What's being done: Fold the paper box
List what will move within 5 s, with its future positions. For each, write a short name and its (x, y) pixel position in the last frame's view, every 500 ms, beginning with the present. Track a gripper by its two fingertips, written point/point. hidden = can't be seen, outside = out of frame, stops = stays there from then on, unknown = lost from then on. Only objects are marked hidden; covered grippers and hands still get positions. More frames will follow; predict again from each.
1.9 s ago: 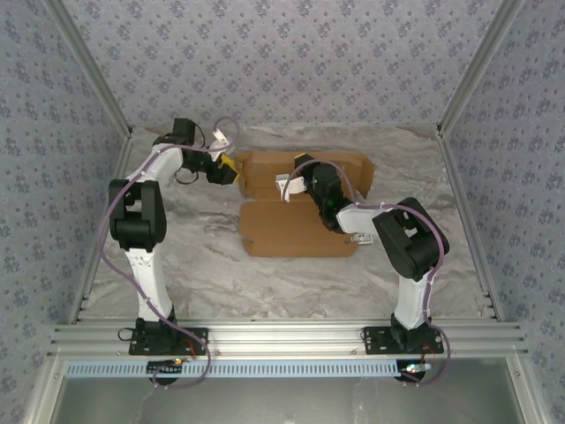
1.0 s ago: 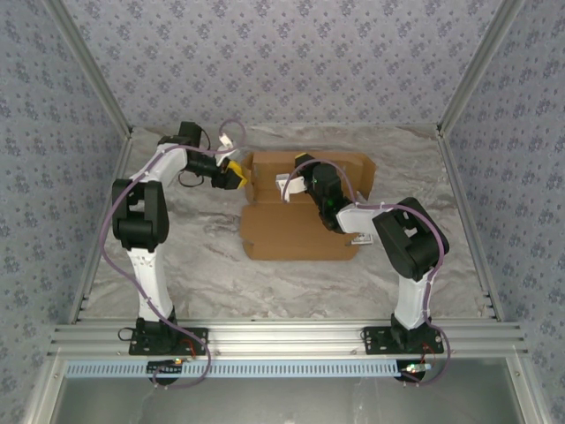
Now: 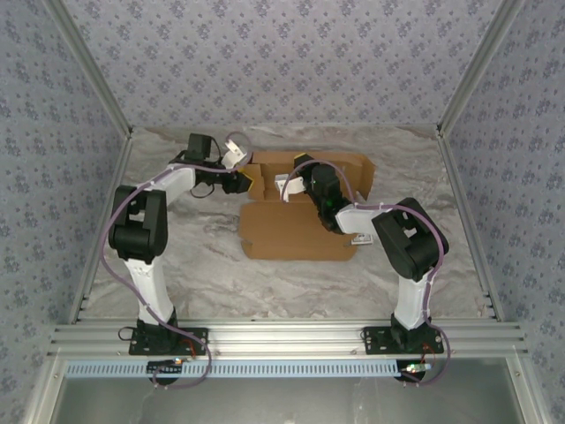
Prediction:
robot's left gripper: (248, 175)/(254, 182) (248, 172)/(257, 180) (249, 171)/(258, 180) (248, 171)/(258, 178) (249, 171)/(257, 175) (249, 169)/(256, 170) stops

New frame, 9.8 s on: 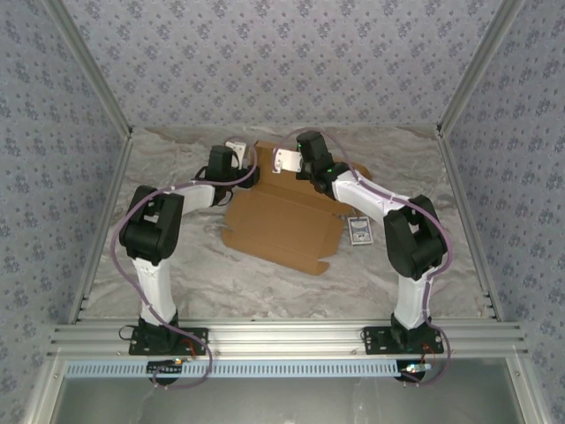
brown cardboard box: (291, 208) (291, 208) (291, 208) (291, 209) (292, 212) (293, 214) (293, 214) (288, 217) (282, 219) stops
robot's left gripper: (240, 168)/(255, 170) (245, 170)/(256, 171) (249, 169)/(256, 169) (248, 168)/(257, 167) (241, 170)/(256, 171) (244, 165)/(255, 166) (251, 161)/(257, 163) (251, 161)/(253, 162) (244, 163)/(245, 164) stops
robot's right gripper: (301, 154)/(301, 153) (301, 154)/(301, 154) (301, 154)/(301, 153) (302, 154)/(302, 153) (301, 156)/(301, 156) (300, 157)/(300, 157) (299, 158)/(299, 157) (298, 165)/(299, 156) (289, 165)/(295, 149) (299, 171)/(303, 158) (300, 164)/(300, 163)

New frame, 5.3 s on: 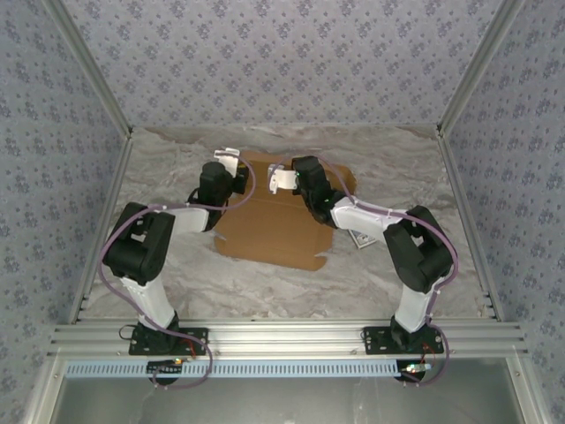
robot's left gripper: (235, 163)/(244, 165) (224, 165)/(241, 169) (223, 151)/(236, 151) (229, 156)/(237, 153) (231, 156)/(238, 153) (232, 158)/(235, 156) (225, 160)/(233, 154) (219, 173)/(231, 172) (230, 178)/(242, 180) (236, 174)/(241, 175) (237, 166)/(244, 168)

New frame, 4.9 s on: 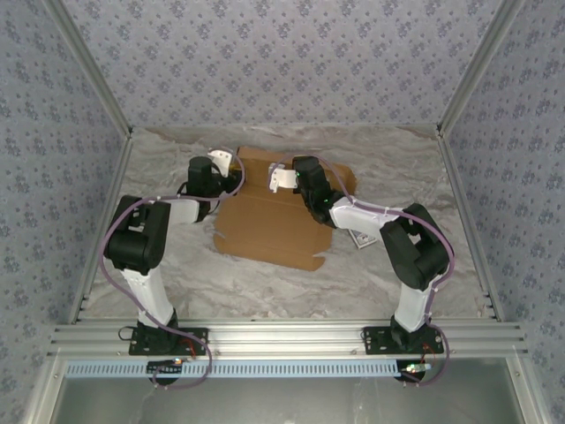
brown cardboard box: (280, 208) (280, 208) (274, 211) (269, 211) stops
robot's left gripper: (236, 168)/(244, 170) (239, 165)/(241, 165) (235, 168)/(236, 168) (224, 168)/(225, 169) (222, 169)/(223, 169) (221, 171)/(223, 171) stops
robot's right gripper: (298, 160)/(298, 159) (298, 160)/(298, 159) (294, 169)/(295, 158) (287, 180)/(296, 162) (307, 164)/(329, 155) (301, 170)/(322, 166) (296, 165)/(312, 166) (295, 160)/(310, 163) (311, 176)/(333, 177) (304, 210)/(326, 209) (305, 209)/(327, 210)

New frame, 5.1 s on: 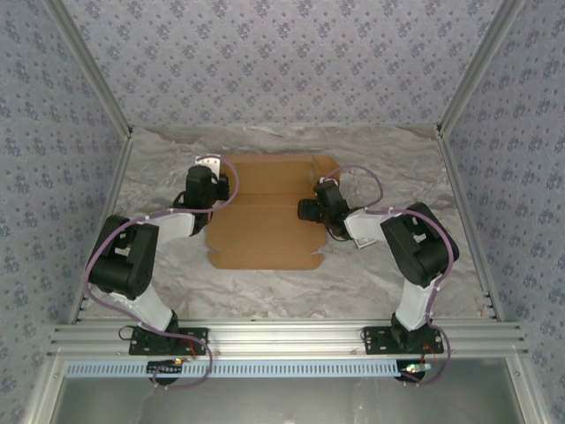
robot's right gripper: (304, 206)/(326, 208) (300, 197)/(319, 197) (294, 199)/(306, 197) (294, 200)/(306, 198) (313, 196)/(330, 190) (366, 181)/(382, 181) (336, 187)/(348, 186) (323, 189)/(332, 186) (319, 187)/(326, 184) (325, 182)/(334, 178) (336, 182)/(347, 181)

